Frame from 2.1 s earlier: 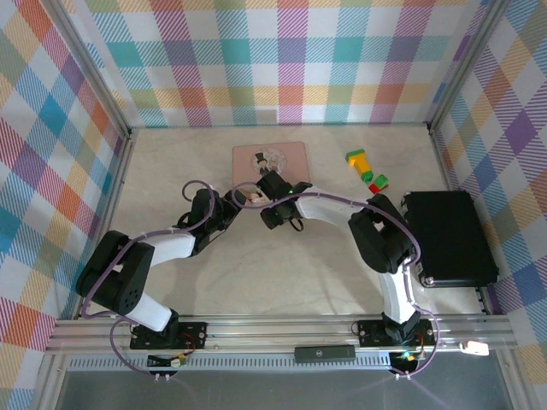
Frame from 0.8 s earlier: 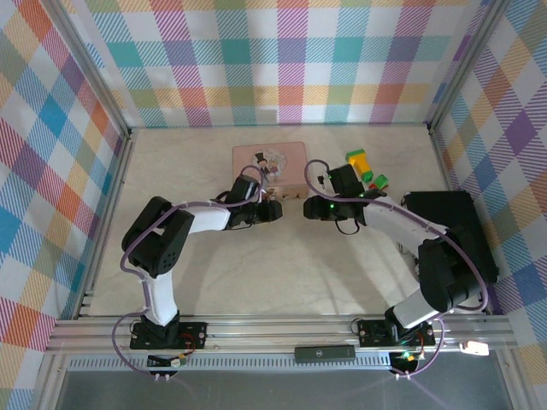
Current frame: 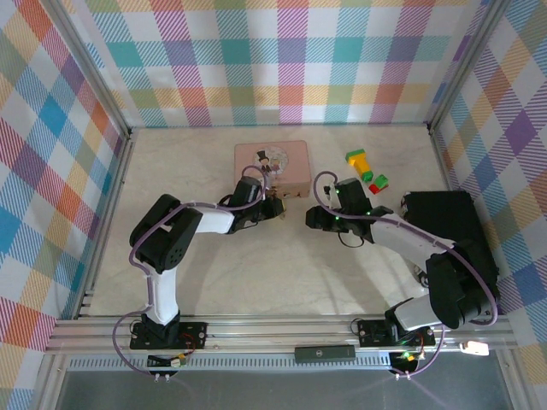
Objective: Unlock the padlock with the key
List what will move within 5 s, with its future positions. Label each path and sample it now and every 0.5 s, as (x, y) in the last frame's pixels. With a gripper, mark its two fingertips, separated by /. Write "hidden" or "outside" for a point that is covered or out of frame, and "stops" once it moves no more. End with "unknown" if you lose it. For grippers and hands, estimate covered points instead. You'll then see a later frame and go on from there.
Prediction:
pink tin box: (273, 171) (272, 163) (278, 174) (280, 175) (280, 175) (280, 175) (280, 175) (280, 175) (280, 175) (283, 173) (284, 170)
brass padlock: (279, 204) (284, 196) (280, 202) (282, 202) (283, 202) (283, 201) (283, 201) (283, 202) (283, 202) (289, 194) (290, 187)
small key: (283, 217) (292, 205) (291, 209) (294, 210) (295, 210) (295, 208) (295, 206) (295, 206) (296, 207) (301, 202) (303, 196)
robot's left gripper: (282, 208)/(283, 207) (287, 198)/(288, 197) (287, 204)/(288, 203) (289, 205)/(290, 204) (290, 204)/(290, 203) (290, 201)/(290, 200) (290, 201)/(290, 200) (290, 202)/(290, 201) (290, 204)/(290, 202) (298, 195)/(299, 195) (299, 190)/(299, 189)
robot's right gripper: (308, 219)/(320, 220) (305, 228)/(316, 230) (304, 216)/(311, 220) (297, 212)/(300, 216) (294, 210)/(295, 212) (294, 204)/(295, 207) (297, 202)/(298, 206) (296, 203)/(297, 207) (296, 208)/(296, 208) (303, 201)/(303, 201) (308, 196)/(308, 196)

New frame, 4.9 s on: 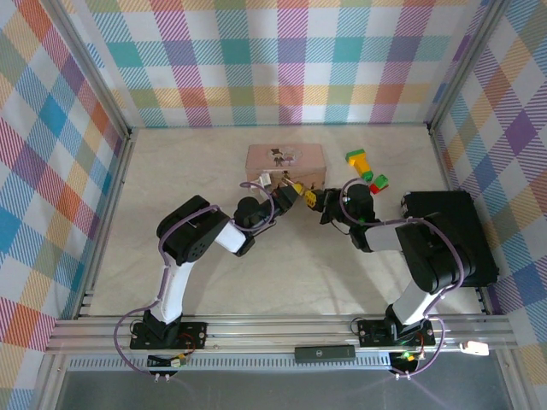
pink tin box: (285, 170) (280, 170) (279, 172) (279, 173) (277, 168) (277, 164) (277, 163) (276, 164) (275, 165) (273, 166) (269, 168)
brass padlock: (292, 184) (283, 198) (279, 203) (279, 205) (277, 202) hidden hidden hidden hidden (275, 198) (270, 196)
small key: (304, 193) (296, 207) (289, 213) (286, 216) (284, 214) hidden hidden hidden hidden hidden hidden
robot's left gripper: (300, 188)/(300, 187) (289, 201)/(289, 200) (283, 205)/(284, 204) (273, 210)/(282, 202) (244, 207)/(253, 197) (243, 212)/(252, 202) (237, 212)/(244, 200) (235, 208)/(242, 197) (240, 206)/(247, 196) (252, 202)/(257, 194) (266, 199)/(270, 194)
robot's right gripper: (306, 194)/(306, 194) (306, 187)/(308, 195) (313, 199)/(322, 202) (303, 216)/(313, 215) (280, 202)/(292, 199) (281, 198)/(297, 189) (272, 207)/(283, 200) (277, 205)/(283, 202) (279, 206)/(280, 205) (276, 208)/(277, 206) (275, 210)/(276, 208)

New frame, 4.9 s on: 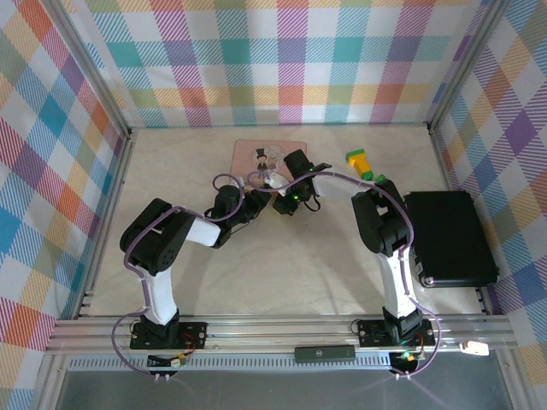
pink tin box: (269, 168) (269, 168) (264, 169) (258, 170) (253, 170) (249, 171) (247, 170) (245, 170) stops
brass padlock: (270, 196) (269, 196) (267, 199) (264, 201) (260, 200) (255, 199) (250, 201) (246, 202) (242, 202) (239, 199) (236, 197)
small key: hidden hidden (278, 211) (276, 210) (272, 208) (267, 207) (261, 211) (254, 214) (249, 214) (247, 209) (244, 204)
robot's left gripper: (266, 199)/(271, 193) (270, 193)/(271, 192) (267, 193)/(267, 193) (262, 193)/(262, 193) (253, 194)/(253, 193) (247, 195)/(247, 195) (242, 198)/(244, 192) (237, 199)/(239, 194) (238, 198)/(238, 197) (236, 197)/(236, 197) (230, 192)/(230, 192)
robot's right gripper: (275, 209)/(276, 208) (274, 210)/(275, 209) (270, 204)/(283, 196) (286, 167)/(305, 169) (286, 173)/(302, 181) (281, 174)/(296, 183) (282, 173)/(296, 181) (280, 174)/(295, 181) stops

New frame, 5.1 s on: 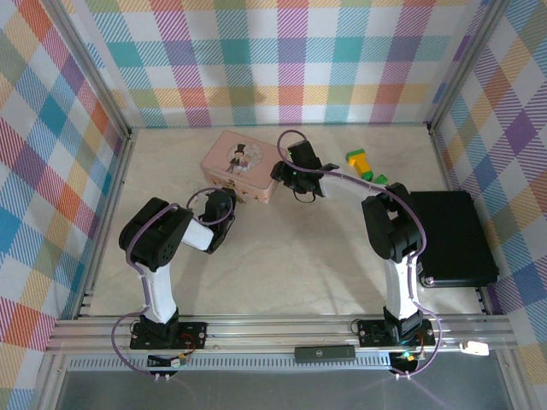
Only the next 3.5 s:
brass padlock: (235, 196) (223, 196) (224, 203) (251, 235) (264, 245) stops
small key: (244, 203) (231, 203) (230, 210) (254, 245) (265, 256) stops
robot's left gripper: (228, 190)/(228, 190) (211, 191)/(211, 191) (213, 187)/(213, 187) (253, 229)/(253, 229) (265, 236)/(271, 235) (244, 216)/(272, 214) (164, 200)/(193, 191) (164, 218)/(192, 213)
robot's right gripper: (278, 174)/(291, 181) (279, 171)/(291, 179) (279, 167)/(295, 172) (309, 197)/(330, 197) (350, 200)/(373, 203) (360, 198)/(384, 198) (362, 198)/(389, 198) (361, 197)/(388, 197)

